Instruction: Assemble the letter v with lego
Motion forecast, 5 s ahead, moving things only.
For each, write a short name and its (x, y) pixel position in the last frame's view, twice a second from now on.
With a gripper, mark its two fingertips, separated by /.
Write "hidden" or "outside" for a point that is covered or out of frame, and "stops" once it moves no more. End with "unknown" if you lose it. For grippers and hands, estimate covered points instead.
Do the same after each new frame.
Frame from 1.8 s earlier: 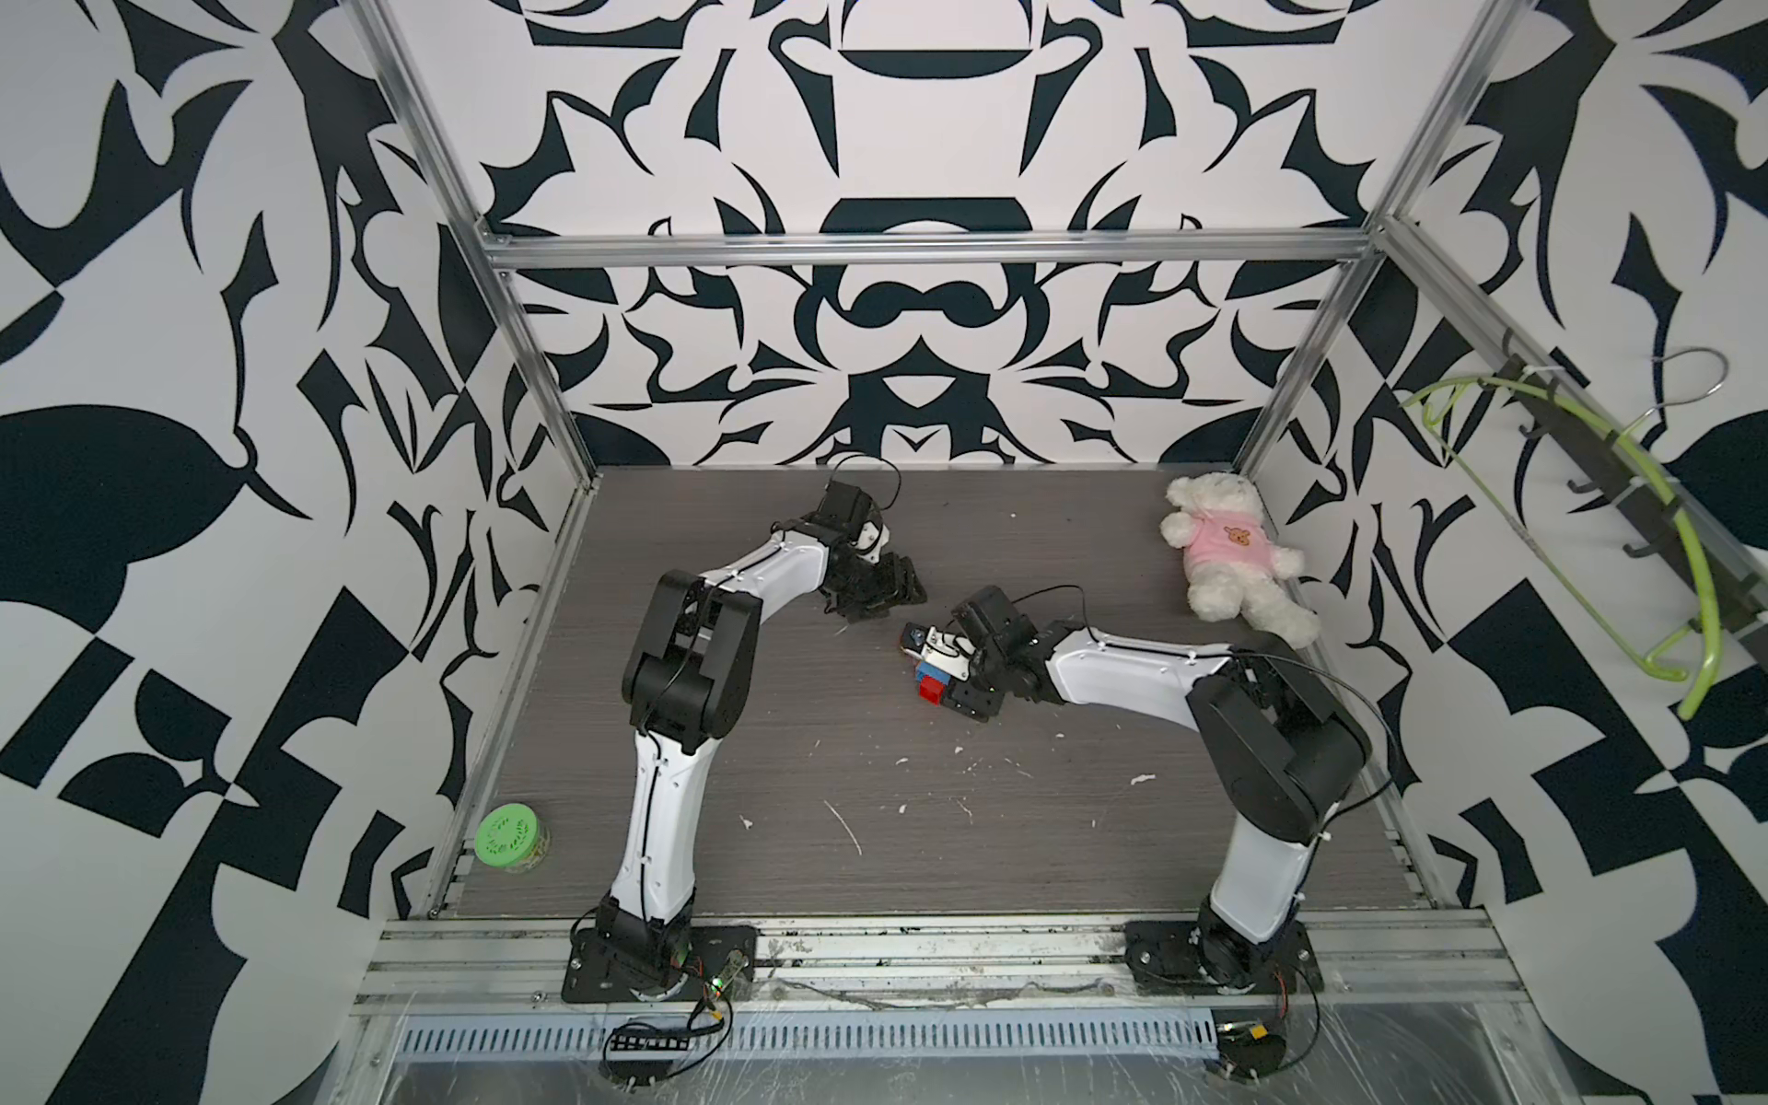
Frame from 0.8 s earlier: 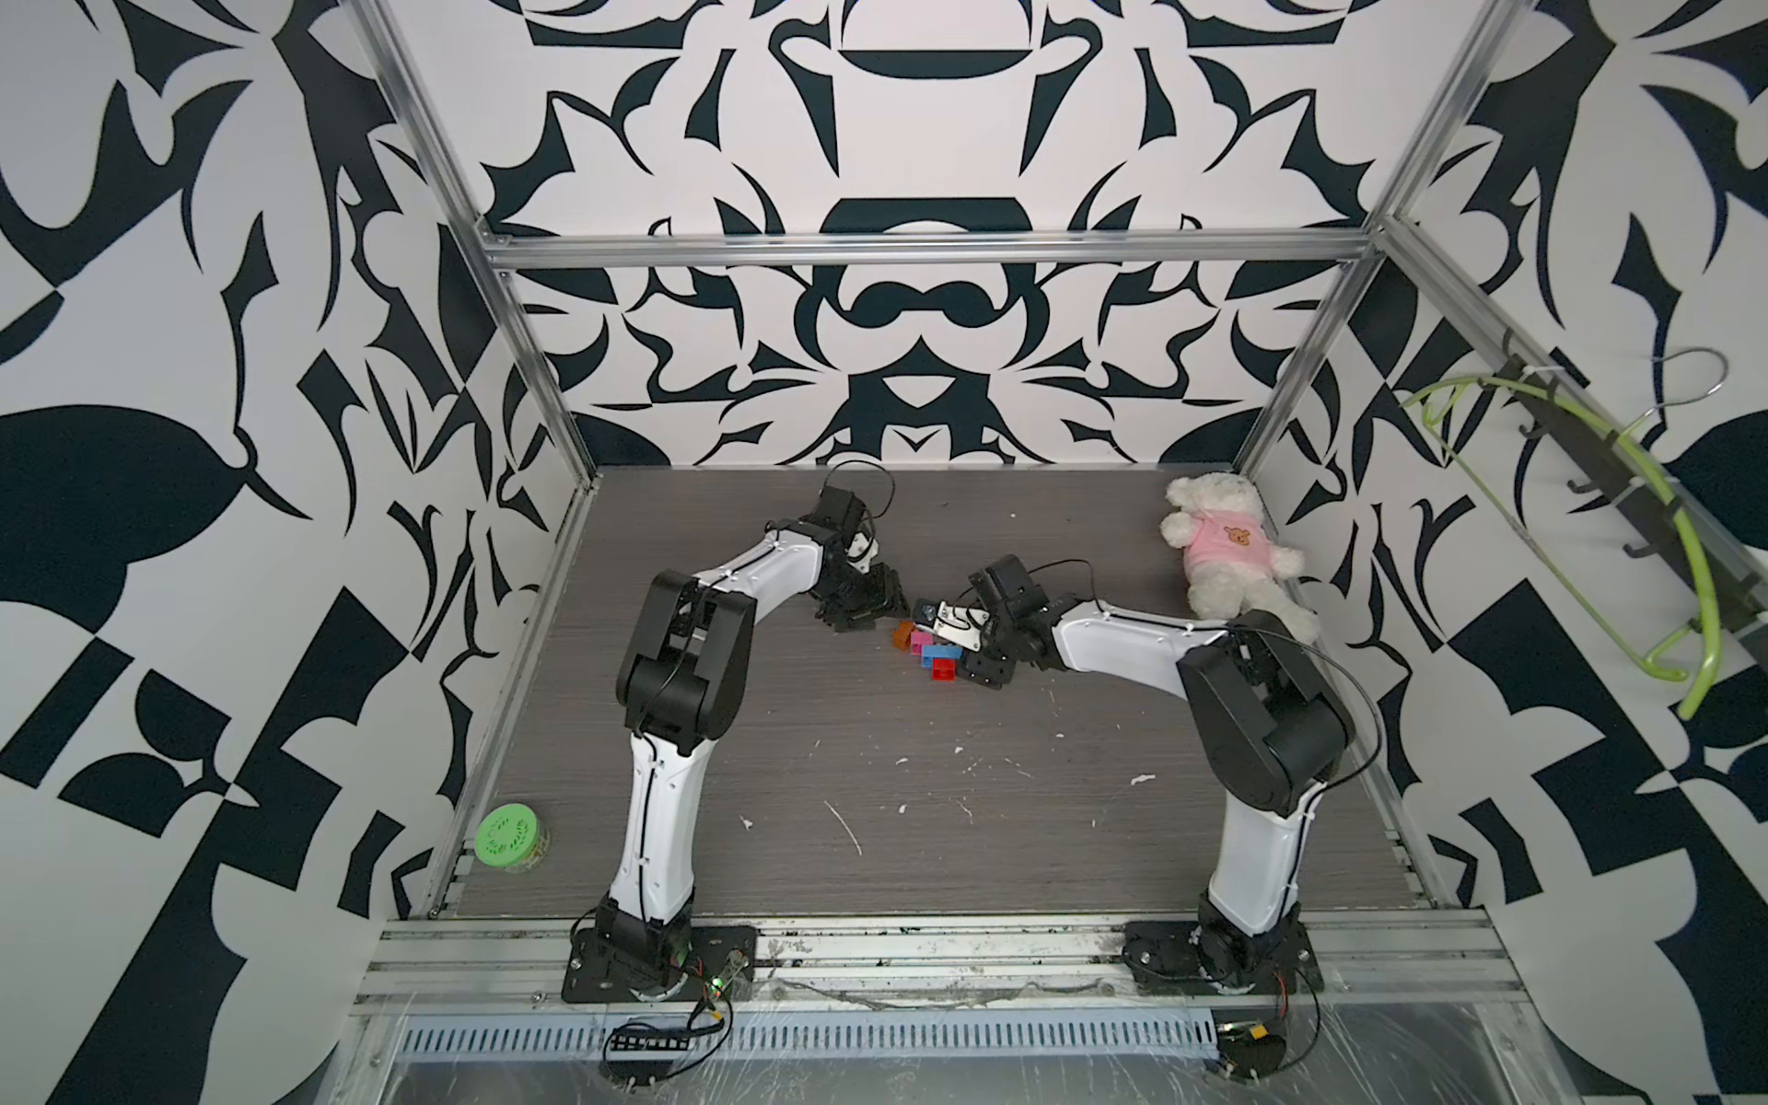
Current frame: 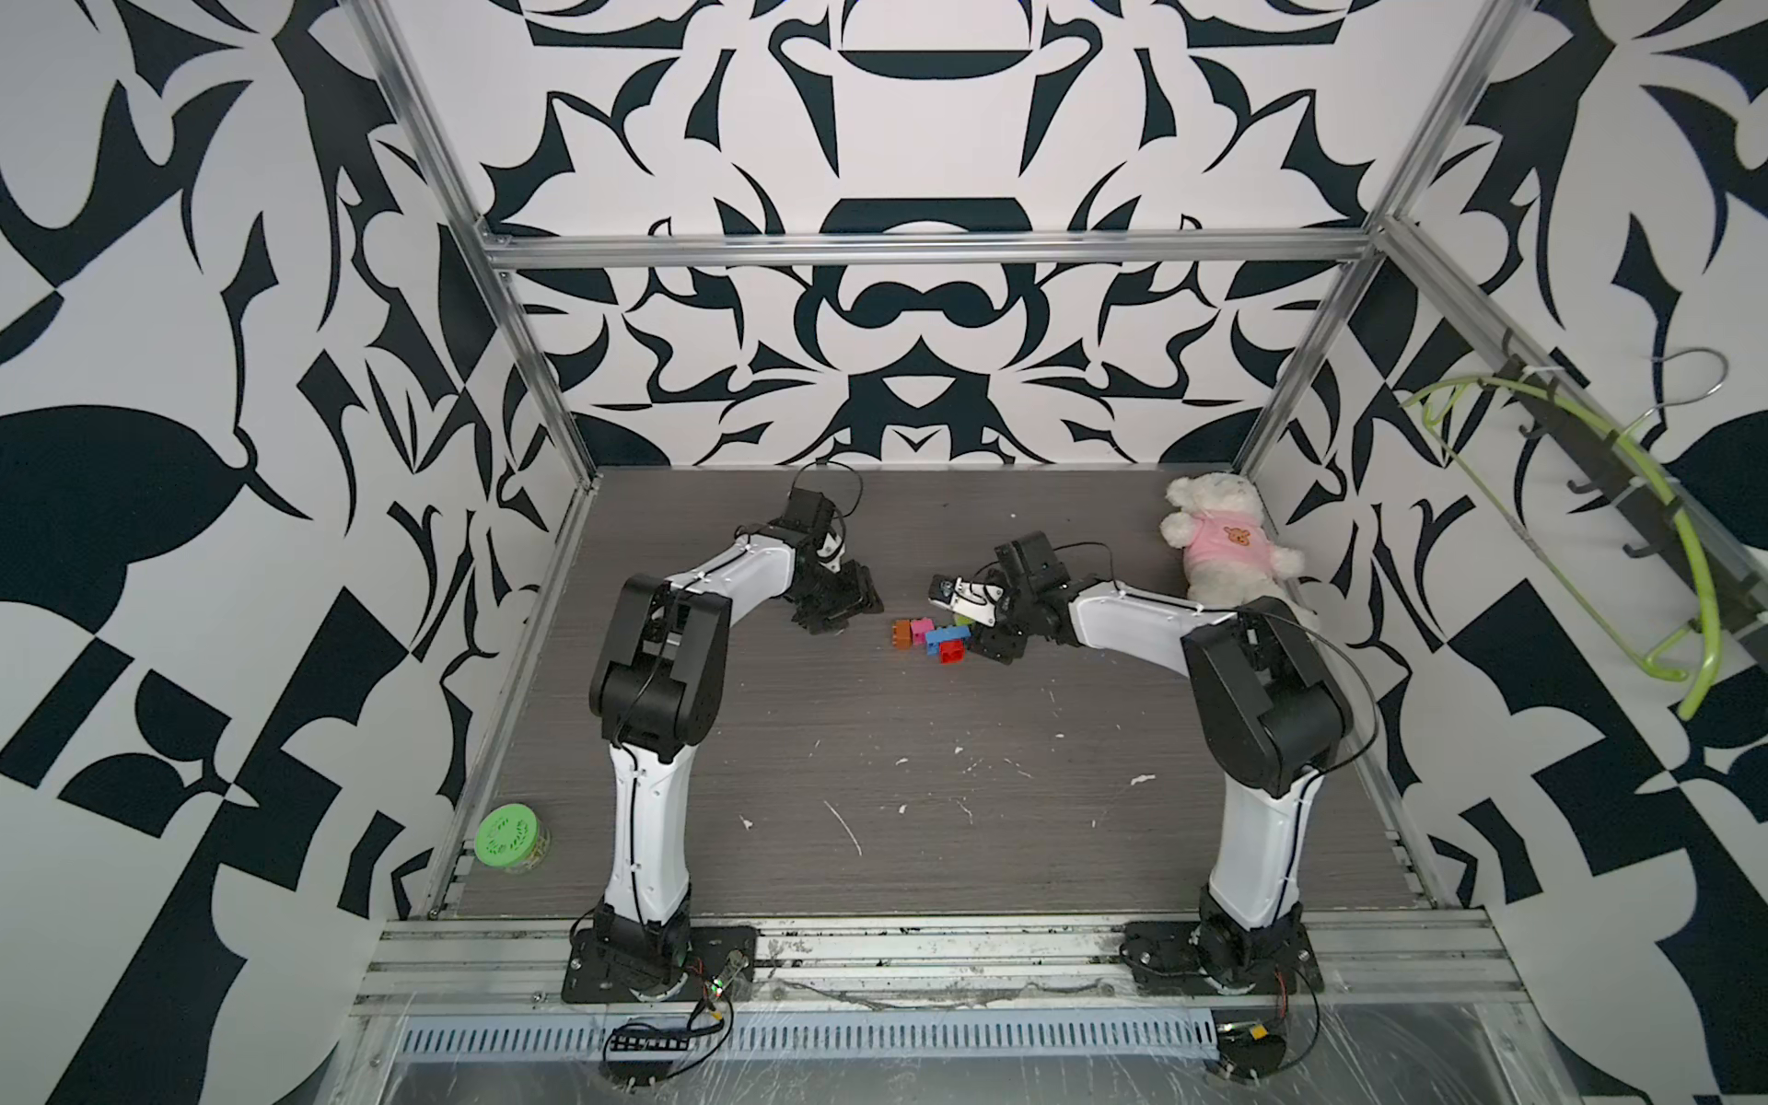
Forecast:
pink lego brick: (920, 627) (920, 627) (920, 627) (920, 627) (921, 628) (933, 651) (947, 682) stops
blue lego brick: (945, 635) (945, 635) (945, 635) (945, 633) (945, 633) hidden (975, 685) stops
red lego brick: (950, 652) (950, 652) hidden hidden hidden hidden hidden hidden (984, 702) (984, 702) hidden
lime green lego piece: (961, 613) hidden hidden hidden hidden hidden hidden (989, 657) stops
left gripper: (862, 619)/(884, 605) (855, 628)/(878, 616) (849, 631)/(874, 617) (845, 633)/(870, 619) (843, 633)/(868, 619) (848, 634)/(872, 621) (865, 633)/(890, 621) (879, 633)/(904, 620) (890, 645)/(916, 634) (892, 666)/(919, 653) (888, 671)/(915, 654)
right gripper: (970, 649)/(947, 613) (955, 655)/(937, 623) (952, 672)/(939, 636) (948, 672)/(937, 636) (942, 668)/(932, 634) (956, 694)/(945, 659) (983, 725)/(967, 689) (996, 719)/(979, 683) (1000, 725)/(984, 689) (989, 738)/(972, 701) (979, 743)/(962, 703)

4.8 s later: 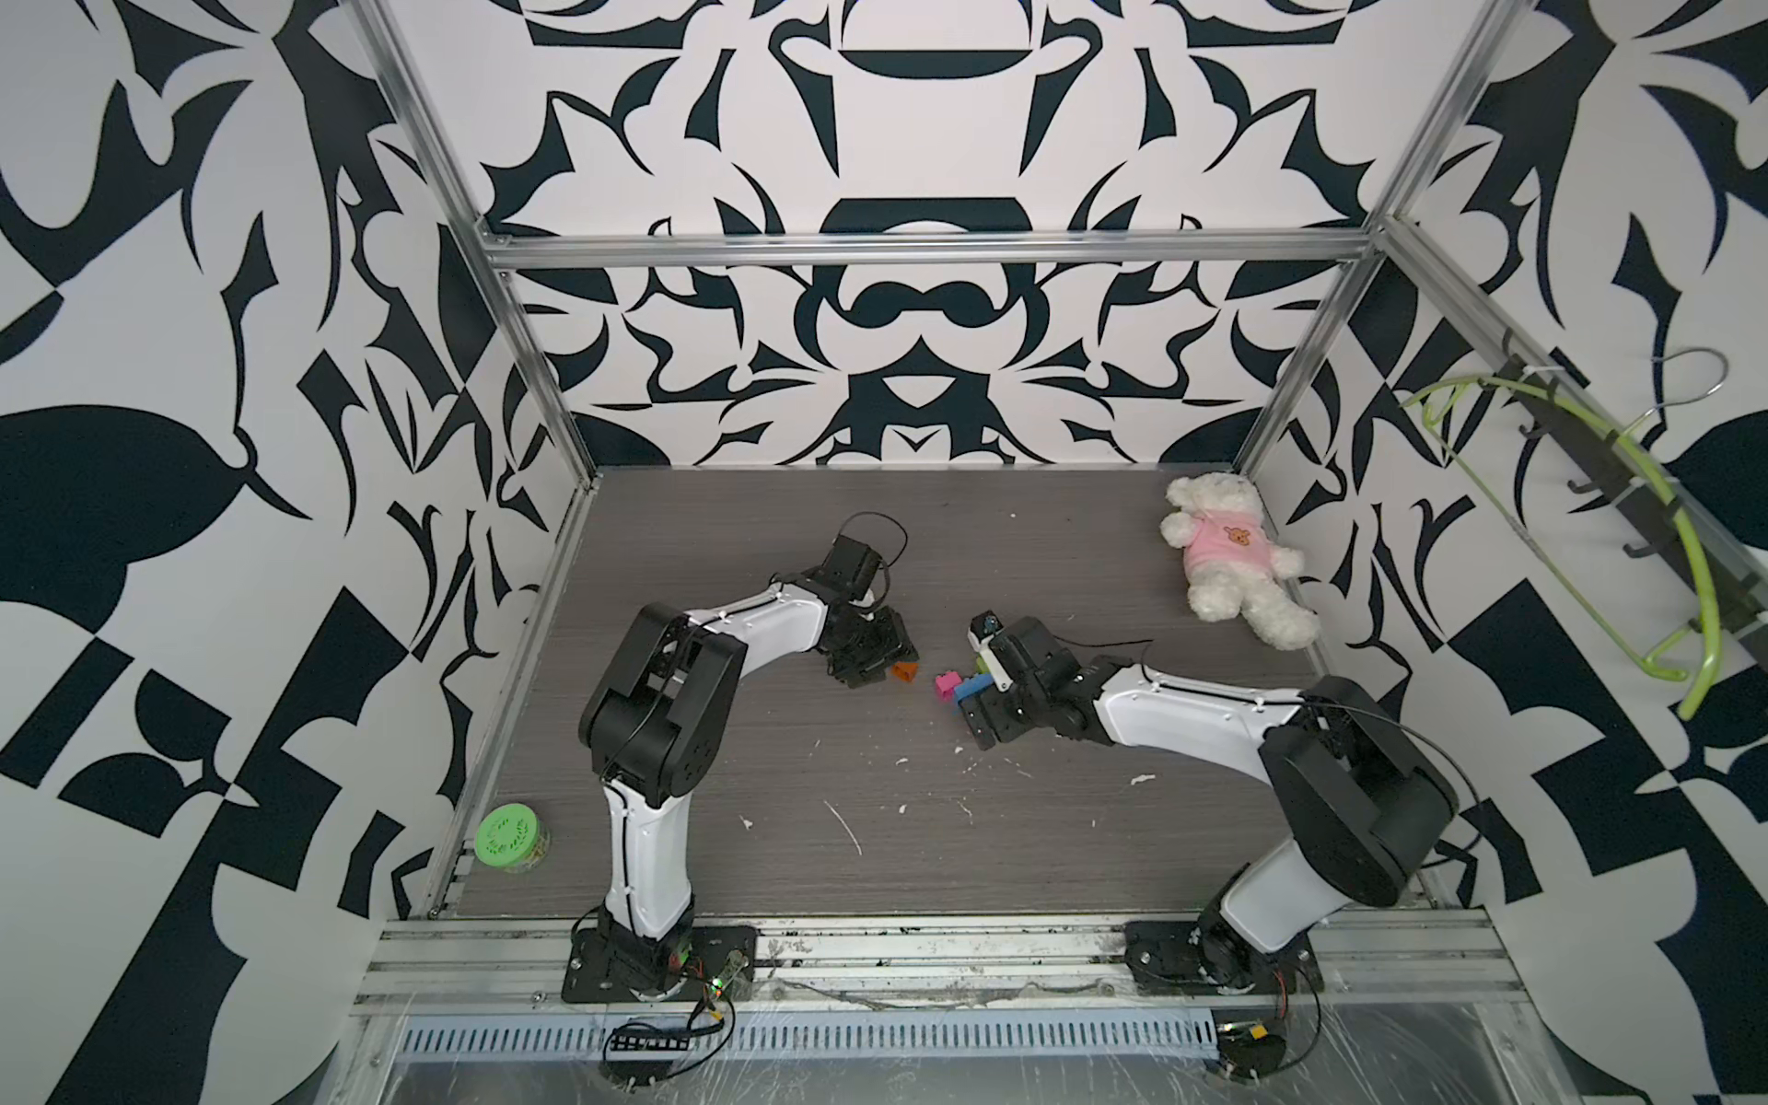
left gripper: (892, 674)/(917, 657) (884, 669)/(912, 649) (870, 674)/(895, 657) (882, 687)/(906, 671) (890, 689)/(915, 674) (901, 675)/(920, 664) (932, 671)/(953, 662) (939, 707)/(967, 677) stops

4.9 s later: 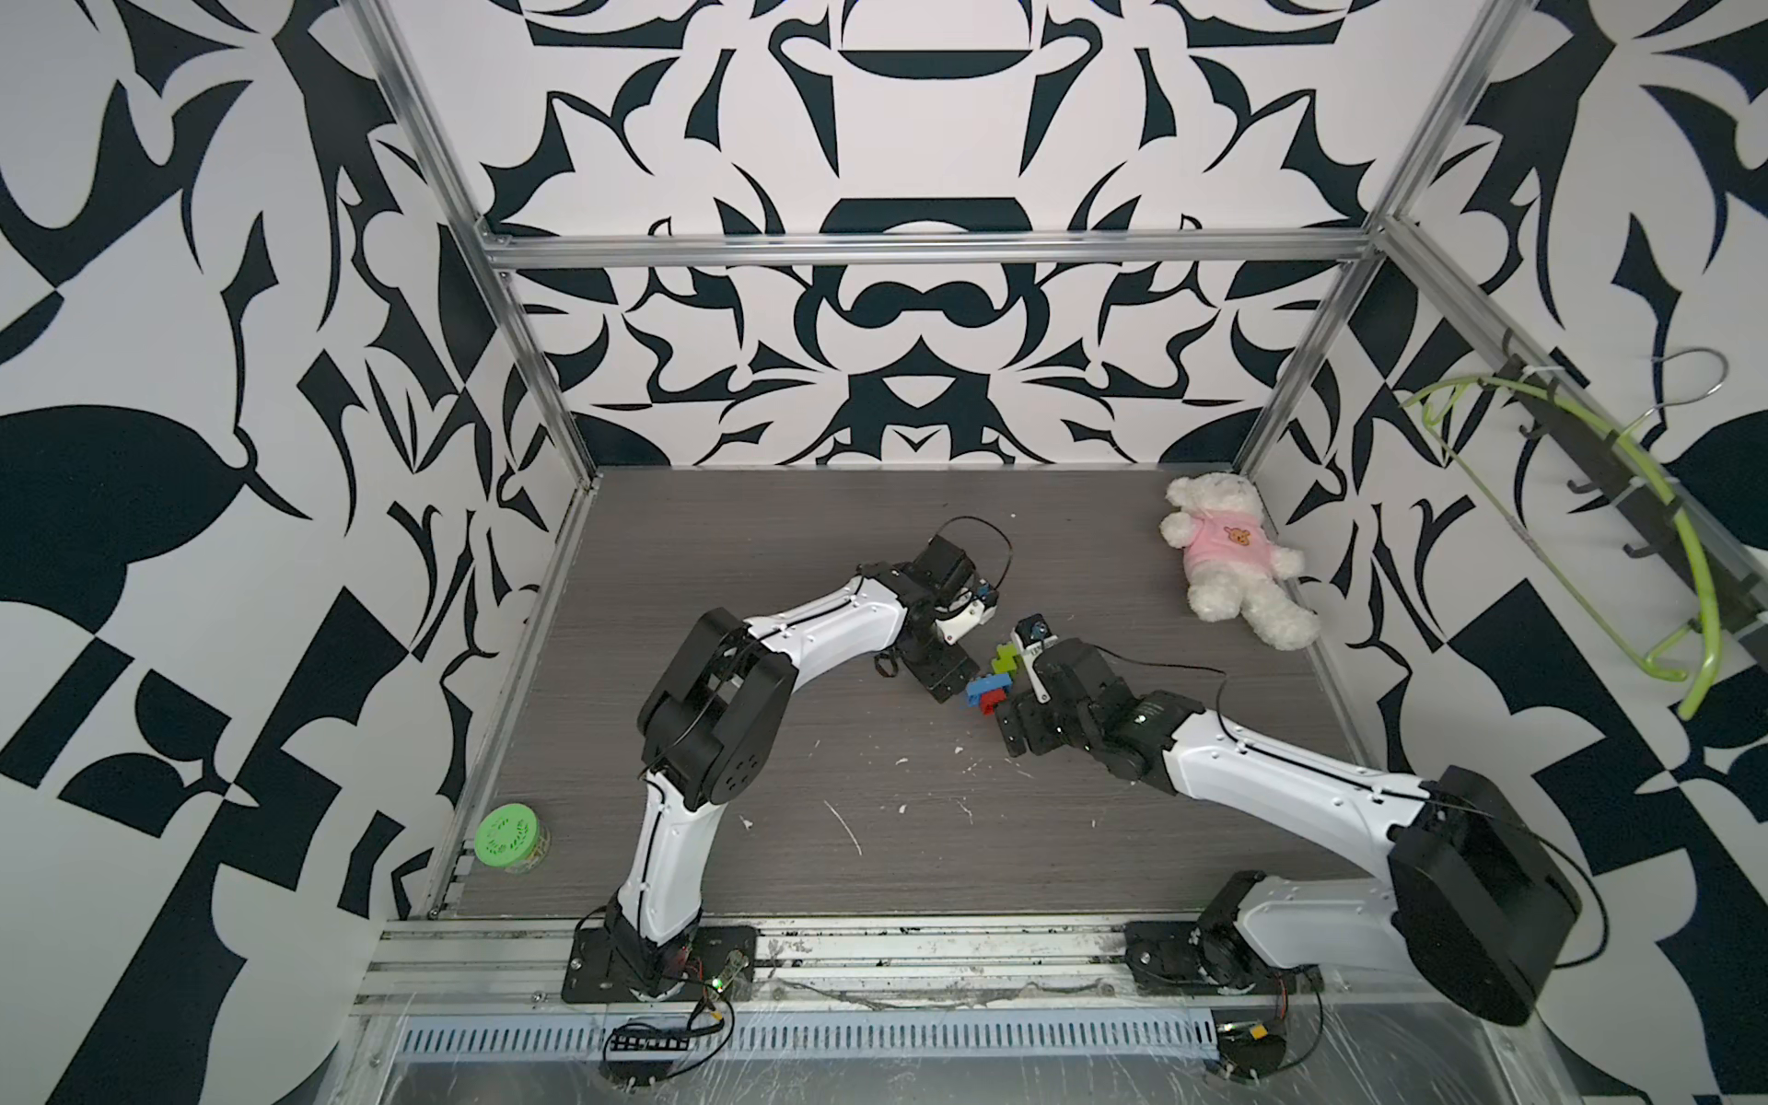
left gripper: (945, 699)/(975, 671) (925, 663)/(950, 638) (925, 666)/(950, 641) (936, 681)/(964, 655) stops
right gripper: (1014, 751)/(1000, 707) (992, 718)/(978, 677) (975, 699)/(956, 666) (1004, 707)/(987, 669) (1028, 713)/(1011, 672) (1029, 717)/(1012, 675) (1030, 720)/(1014, 679) (1013, 711)/(998, 672) (996, 693)/(981, 661) (989, 685)/(972, 656) (986, 681)/(970, 653)

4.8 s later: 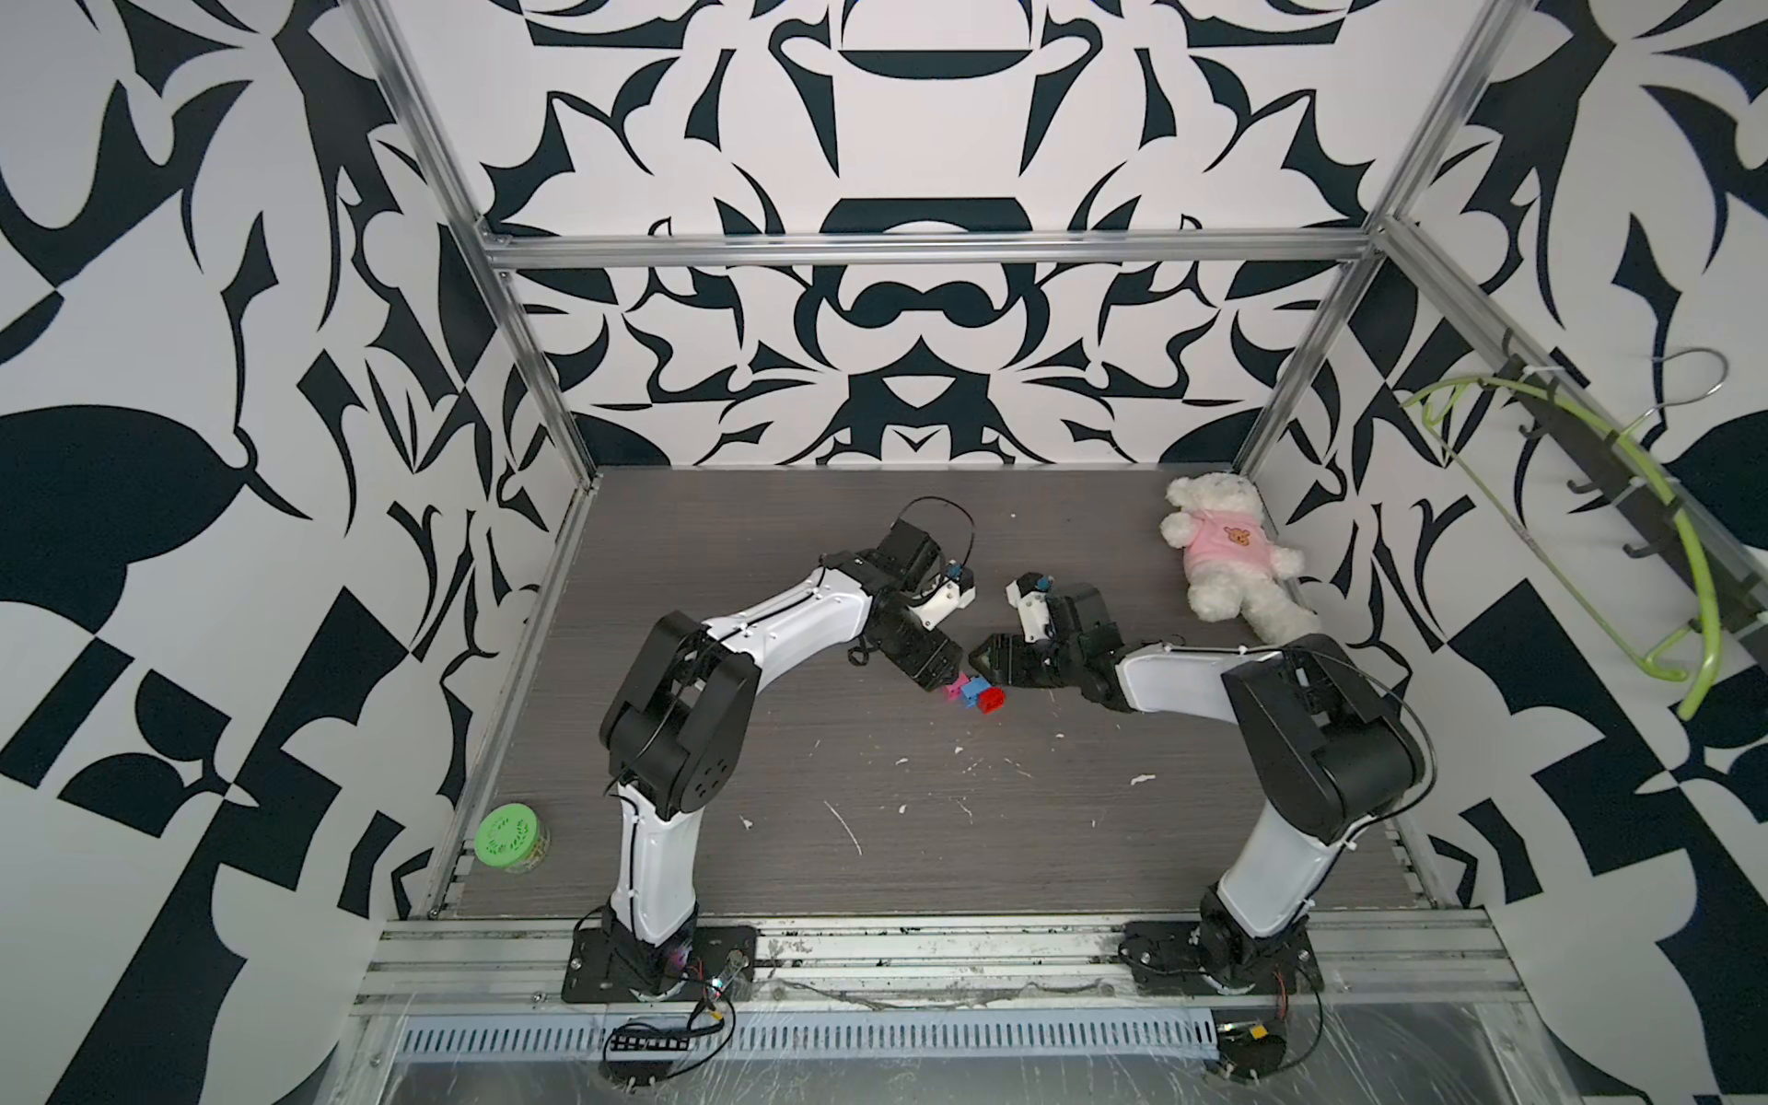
left gripper: (934, 691)/(961, 663) (936, 693)/(964, 668) (937, 696)/(967, 672) (939, 699)/(970, 677) (939, 699)/(970, 674) (937, 699)/(970, 671) (941, 703)/(974, 674) (945, 707)/(978, 677) (875, 695)/(895, 660) (805, 683)/(812, 644) (735, 671)/(729, 627)
right gripper: (986, 682)/(970, 655) (986, 679)/(971, 651) (986, 675)/(971, 647) (986, 671)/(972, 644) (986, 671)/(972, 644) (986, 671)/(972, 644) (988, 671)/(974, 644) (989, 671)/(975, 644) (1029, 675)/(1019, 643) (1068, 679)/(1064, 642) (1108, 682)/(1108, 641)

